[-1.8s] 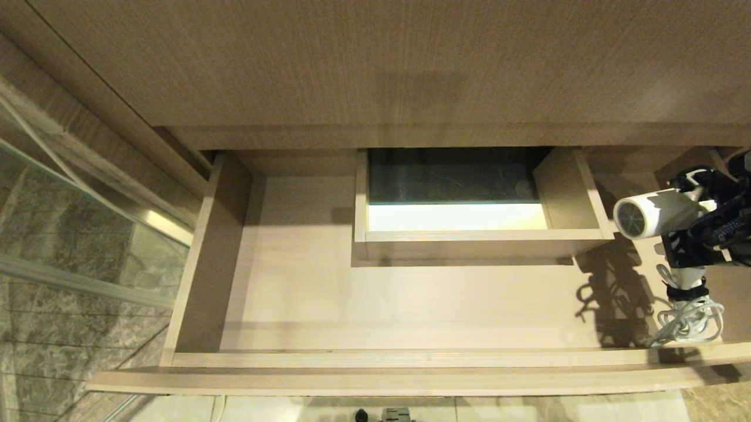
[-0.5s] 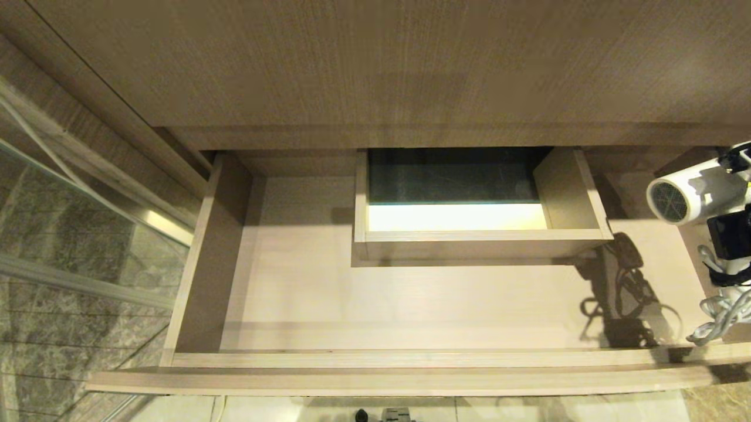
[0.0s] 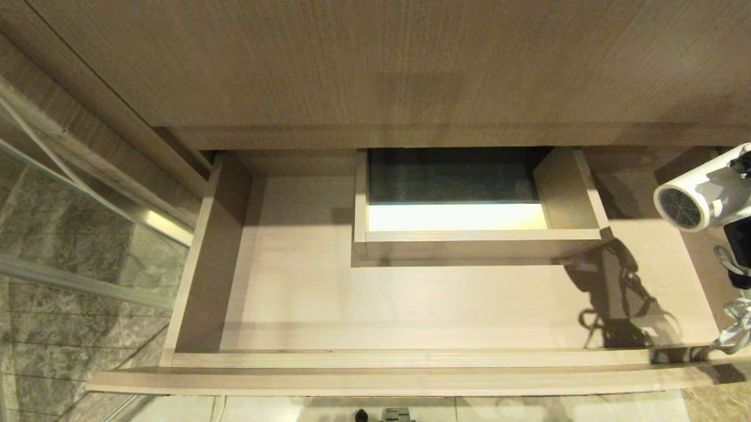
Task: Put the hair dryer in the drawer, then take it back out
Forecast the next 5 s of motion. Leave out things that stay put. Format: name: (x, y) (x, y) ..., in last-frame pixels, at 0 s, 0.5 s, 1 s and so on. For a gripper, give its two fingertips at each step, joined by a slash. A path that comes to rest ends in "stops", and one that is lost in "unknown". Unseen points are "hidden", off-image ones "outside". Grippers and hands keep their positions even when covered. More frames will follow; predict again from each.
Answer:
white hair dryer: (719, 212) (734, 181) hidden hidden hidden hidden hidden hidden hidden hidden hidden
light wooden drawer: (462, 274) (462, 274) (462, 274) (462, 274) (462, 275) (462, 282) (462, 289) (463, 294) (464, 298) (461, 303) (459, 309)
robot's right gripper: (711, 229)/(739, 219) (727, 196)/outside outside outside outside outside outside outside outside stops

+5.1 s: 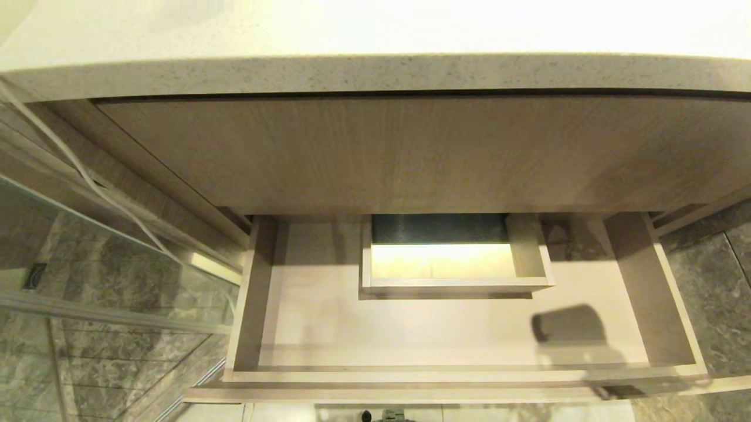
light wooden drawer: (459, 309) (454, 316) (451, 322) (451, 325) (452, 334) (455, 355) (457, 373) stops

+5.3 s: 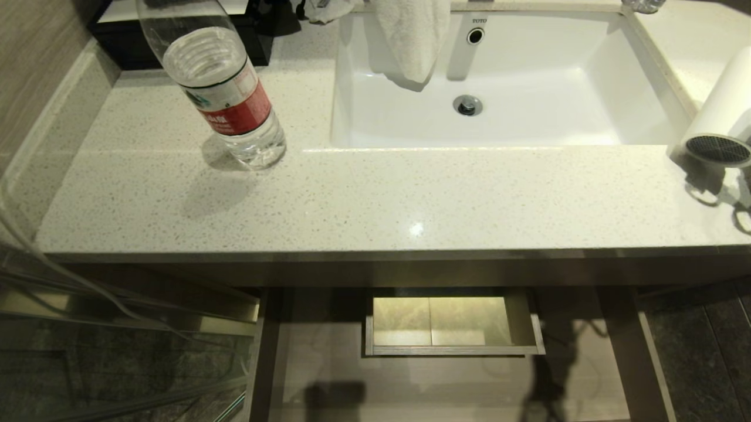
white hair dryer: (735, 117) (728, 108) (728, 108) (728, 108) (728, 108) (728, 108) (729, 105) (743, 87) (748, 73) hidden (749, 38)
robot's right gripper: outside (744, 137)/outside (749, 146)/outside outside outside outside outside outside outside outside outside

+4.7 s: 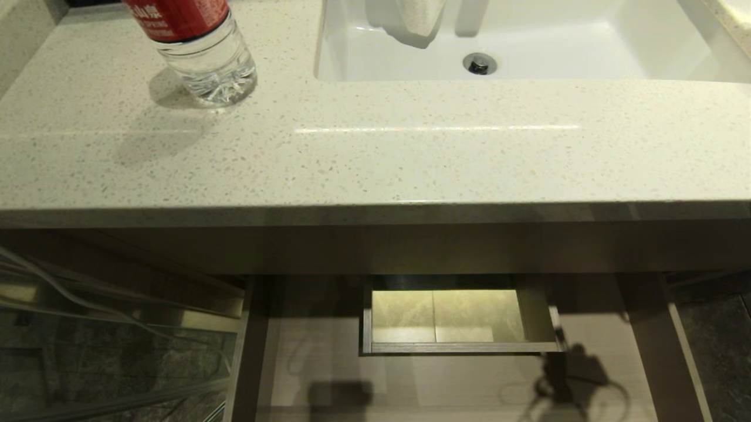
white hair dryer: hidden (747, 35) (728, 6) hidden hidden hidden hidden hidden hidden hidden hidden
light wooden drawer: (465, 375) (463, 359) (458, 329) (458, 312) (458, 295) (460, 284) (463, 277) stops

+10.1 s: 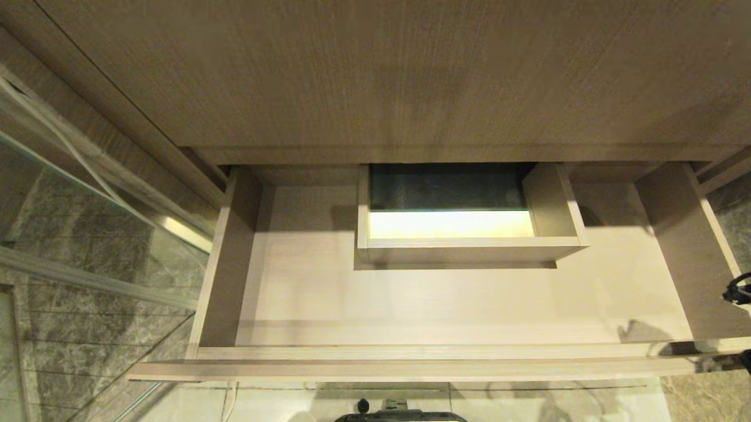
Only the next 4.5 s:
light wooden drawer: (466, 277) (464, 240) (462, 205) (462, 187) stops
robot's right gripper: outside (736, 321)/(738, 320) (712, 246)/(714, 245) (715, 284)/(717, 283) (734, 340)/(736, 339) outside outside outside outside outside

